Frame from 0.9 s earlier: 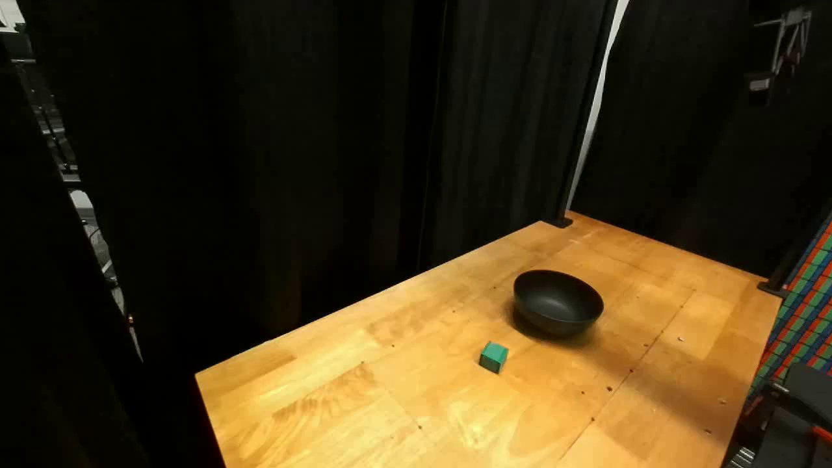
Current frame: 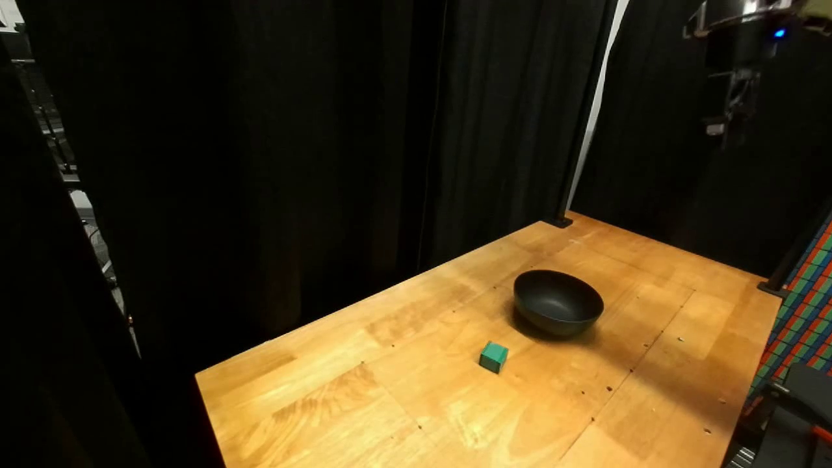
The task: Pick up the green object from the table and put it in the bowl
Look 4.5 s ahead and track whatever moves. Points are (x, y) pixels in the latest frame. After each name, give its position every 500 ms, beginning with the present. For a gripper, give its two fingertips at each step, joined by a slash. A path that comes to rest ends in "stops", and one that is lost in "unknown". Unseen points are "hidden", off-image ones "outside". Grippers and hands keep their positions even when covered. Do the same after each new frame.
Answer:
green block: (493, 358) (493, 358) (493, 358) (493, 358) (493, 358) (490, 356) (486, 354) (483, 352) (509, 306) (538, 257)
gripper: (733, 145)/(715, 152) (640, 225)/(629, 232) (589, 274)/(583, 290) (550, 320)/(544, 344) (522, 351)/(514, 381) (504, 362)/(498, 395) (489, 346)/(480, 376) (486, 346)/(479, 364) (496, 313)/(487, 329) (538, 247)/(526, 259)

